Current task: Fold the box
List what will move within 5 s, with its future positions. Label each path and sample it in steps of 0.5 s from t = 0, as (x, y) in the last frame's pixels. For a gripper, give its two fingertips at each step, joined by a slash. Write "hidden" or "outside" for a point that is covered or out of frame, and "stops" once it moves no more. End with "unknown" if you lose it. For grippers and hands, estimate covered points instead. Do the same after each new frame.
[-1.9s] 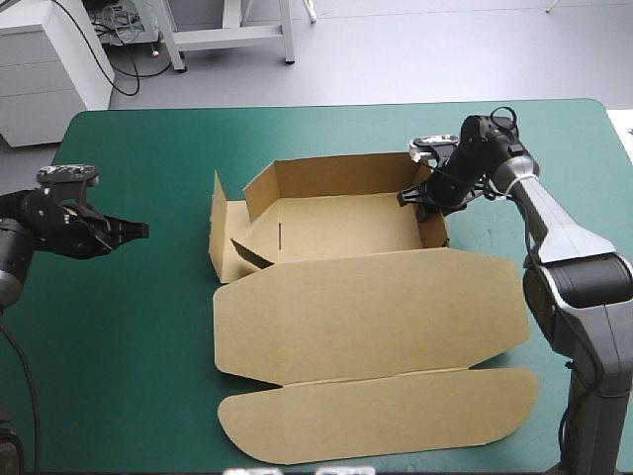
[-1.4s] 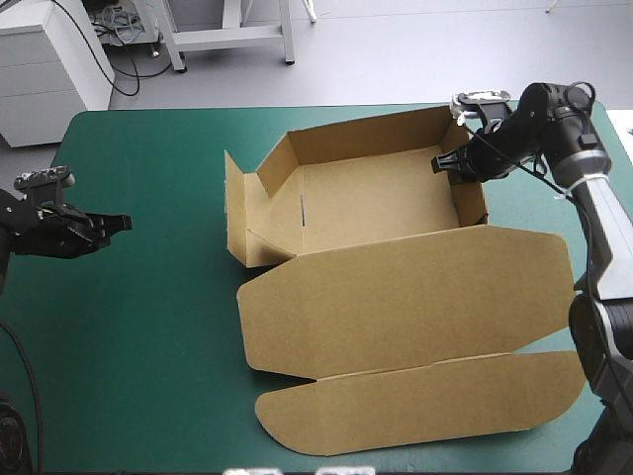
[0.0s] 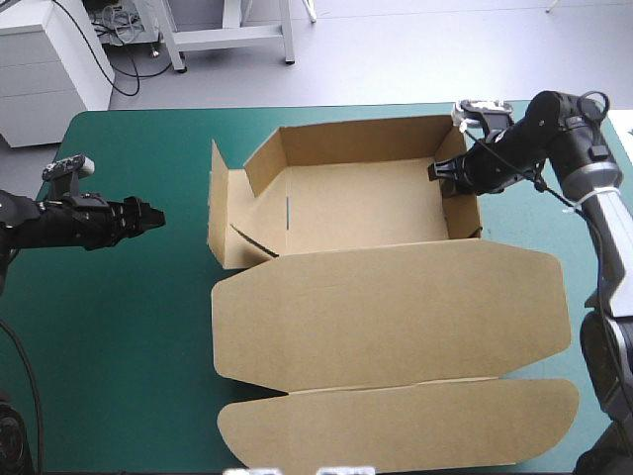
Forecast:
brown cardboard box: (383, 289) (380, 306) (378, 308) (376, 310) (376, 310) (377, 308) (382, 310) (386, 311) (387, 313) (393, 309) (403, 292)
left gripper: (164, 216)/(164, 222) (163, 220)/(163, 226) (162, 224)/(162, 230) (161, 227)/(161, 233) stops
right gripper: (444, 192)/(453, 191) (436, 207)/(445, 205) (434, 198)/(442, 196) (444, 176)/(452, 174) (447, 202)/(456, 200) (439, 223)/(448, 220) (439, 225)/(449, 222) (440, 224)/(455, 220) (443, 225)/(459, 221) (453, 217)/(462, 215) (476, 192)/(485, 191)

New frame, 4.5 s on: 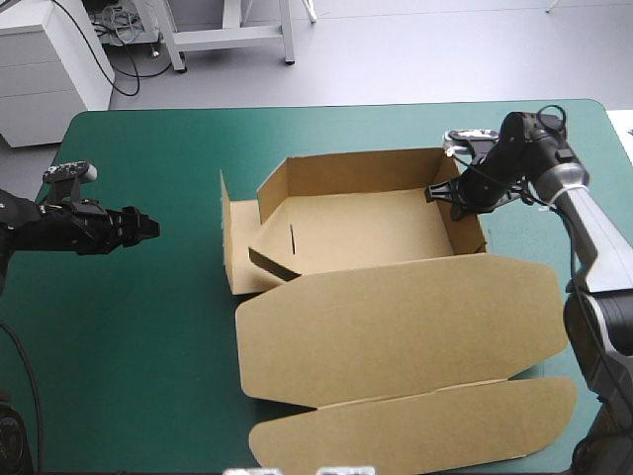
brown cardboard box: (394, 309) (403, 291) (392, 285) (365, 282) (329, 288) (306, 301) (296, 307) (288, 318) (283, 325) (280, 329) (285, 326)
left gripper: (159, 227)/(159, 233) (161, 231)/(161, 237) (180, 218)/(180, 223) (194, 203)/(194, 209) (191, 203)/(191, 209) (193, 208)/(193, 214) (213, 214)/(213, 220) (208, 235)/(208, 242) (194, 252)/(192, 259) (183, 264)/(178, 269) (188, 260)/(181, 262)
right gripper: (454, 217)/(463, 215) (476, 191)/(485, 190) (471, 184)/(480, 183) (446, 185)/(455, 184) (402, 195)/(411, 194) (368, 208)/(377, 206) (357, 216)/(365, 214) (343, 225)/(352, 223) (335, 229)/(344, 226) (332, 230)/(341, 227) (343, 230)/(352, 227)

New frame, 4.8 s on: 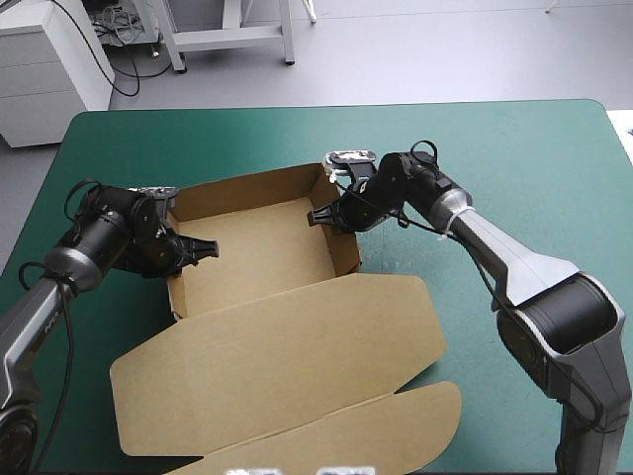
brown cardboard box: (278, 331) (300, 315) (344, 308) (342, 308) (343, 308) (343, 308) (343, 308) (344, 309) (345, 310) (348, 312) (442, 277)
left gripper: (178, 267)/(171, 269) (210, 245)/(203, 245) (269, 225)/(261, 224) (273, 224)/(265, 223) (286, 184)/(278, 183) (212, 123)/(205, 122) (140, 212)/(134, 210) (119, 348)/(113, 345) (112, 386)/(106, 383) (115, 393)/(109, 390) (113, 396)/(107, 393)
right gripper: (333, 232)/(342, 229) (366, 226)/(374, 224) (420, 225)/(429, 224) (421, 231)/(430, 230) (417, 183)/(426, 182) (426, 158)/(435, 157) (422, 180)/(436, 179) (416, 221)/(437, 219) (418, 225)/(434, 223) (422, 223)/(431, 221) (522, 193)/(531, 193)

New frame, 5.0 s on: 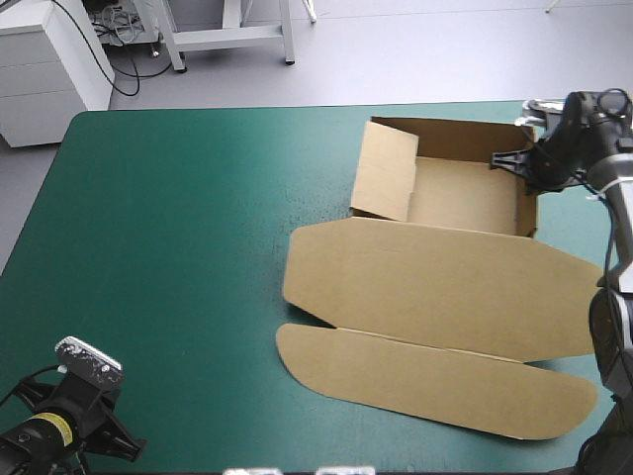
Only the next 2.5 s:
brown cardboard box: (447, 275) (539, 278) (548, 285) stops
left gripper: (113, 396)/(107, 393) (113, 398)/(107, 395) (110, 401)/(104, 398) (109, 404)/(103, 401) (113, 399)/(107, 396) (126, 383)/(120, 380)
right gripper: (527, 192)/(536, 192) (630, 208)/(630, 210) outside outside outside (564, 360)/(573, 358)

